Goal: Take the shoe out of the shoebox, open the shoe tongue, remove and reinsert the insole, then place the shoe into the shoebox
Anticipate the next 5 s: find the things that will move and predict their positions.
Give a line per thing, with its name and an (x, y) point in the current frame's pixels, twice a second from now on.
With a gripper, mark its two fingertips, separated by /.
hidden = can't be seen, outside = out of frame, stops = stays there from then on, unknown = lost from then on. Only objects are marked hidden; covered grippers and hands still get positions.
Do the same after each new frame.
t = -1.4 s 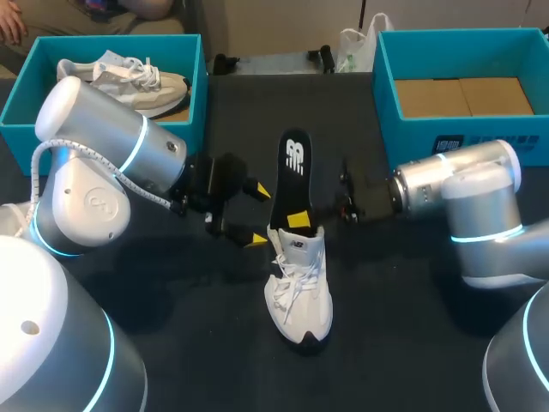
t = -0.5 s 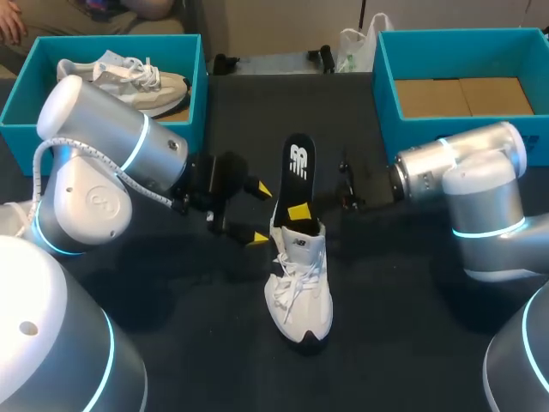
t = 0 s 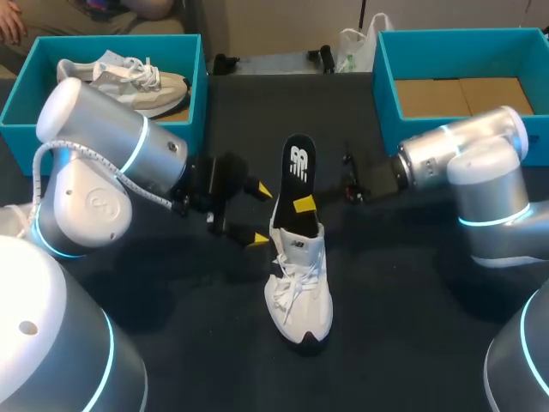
black insole: (298, 211) (297, 217) (297, 224) (297, 230) (296, 242) (296, 242) (296, 243) (296, 250) (297, 255) stops
robot's right gripper: (295, 209)/(295, 208) (295, 226)/(295, 226) (292, 227)/(292, 226) (290, 217)/(290, 217) (290, 231)/(290, 231) (287, 227)/(288, 225) (289, 216)/(290, 215) (289, 229)/(289, 229) (288, 226)/(288, 225) (290, 217)/(290, 217) (290, 231)/(290, 231)

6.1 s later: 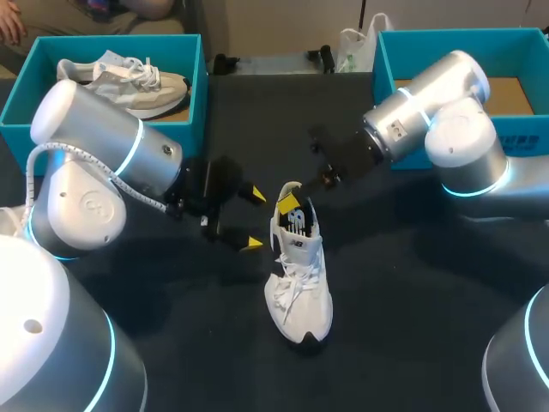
robot's left gripper: (261, 206)/(259, 244) (261, 206)/(259, 244) (261, 206)/(259, 244) (261, 206)/(259, 245) (261, 206)/(259, 244) (265, 206)/(260, 246) (243, 180)/(229, 219) (203, 144)/(189, 185) (176, 125)/(164, 167) stops
robot's right gripper: (280, 212)/(280, 209) (284, 186)/(284, 182) (312, 157)/(313, 155) (335, 150)/(335, 150) (334, 146)/(334, 146) (327, 155)/(327, 155) (326, 154)/(326, 154) (319, 170)/(319, 170) (310, 189)/(310, 189) (300, 199)/(300, 199) (304, 201)/(304, 201)

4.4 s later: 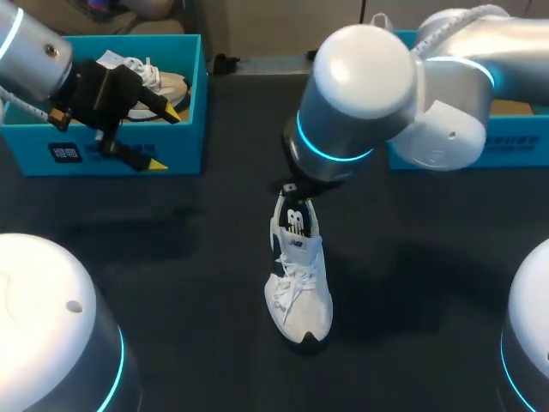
robot's right gripper: (302, 199)/(302, 199) (302, 201)/(302, 201) (299, 211)/(299, 211) (297, 230)/(297, 230) (307, 237)/(307, 237) (304, 245)/(304, 245) (311, 238)/(311, 238) (304, 242)/(304, 242) (303, 231)/(303, 231) (305, 222)/(305, 222) (296, 228)/(296, 228)

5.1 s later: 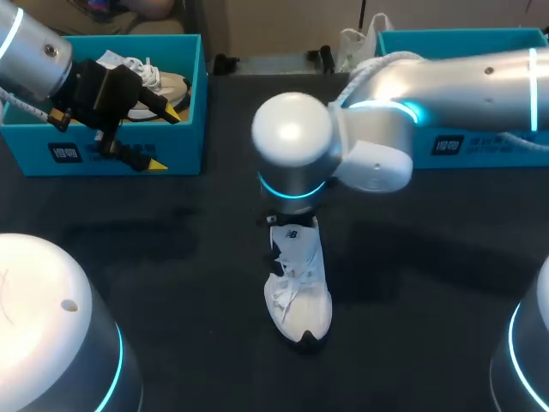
robot's right gripper: (293, 229)/(293, 229) (287, 228)/(287, 228) (299, 212)/(299, 212) (297, 221)/(297, 221) (300, 231)/(300, 231) (300, 242)/(300, 242) (298, 236)/(298, 236) (292, 238)/(300, 238) (276, 243)/(319, 239) (274, 243)/(319, 239) (272, 236)/(319, 232)

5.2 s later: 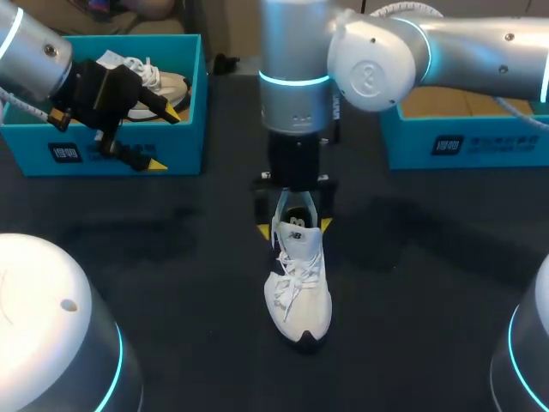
robot's right gripper: (270, 238)/(317, 233) (271, 239)/(321, 236) (268, 260)/(321, 260) (286, 261)/(308, 261) (292, 251)/(310, 251) (292, 244)/(310, 243) (283, 250)/(300, 249) (294, 244)/(306, 243) (291, 238)/(303, 238) (300, 235)/(312, 235) (297, 230)/(309, 229)

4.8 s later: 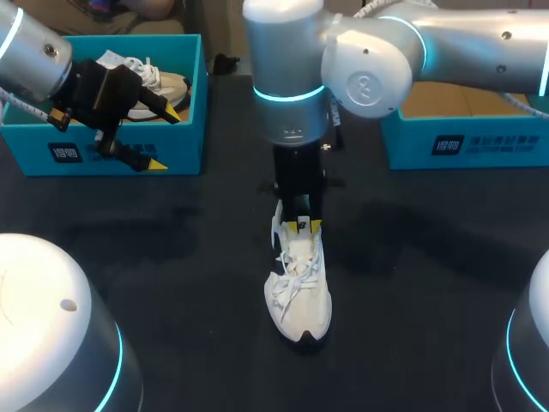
white sneaker: (298, 269) (298, 269) (298, 269) (298, 269) (298, 269) (298, 269) (298, 269) (298, 268) (306, 257) (315, 239) (322, 226)
black insole: (298, 269) (298, 269) (298, 269) (298, 269) (298, 269) (298, 269) (298, 269) (298, 268) (305, 258) (314, 242) (320, 229)
robot's right gripper: (299, 232)/(310, 232) (293, 229)/(305, 228) (299, 222)/(311, 220) (299, 199)/(322, 186) (298, 193)/(319, 163) (304, 204)/(308, 174) (298, 199)/(299, 171) (298, 205)/(298, 187) (297, 196)/(297, 192) (300, 175)/(300, 170) (299, 157)/(299, 152)

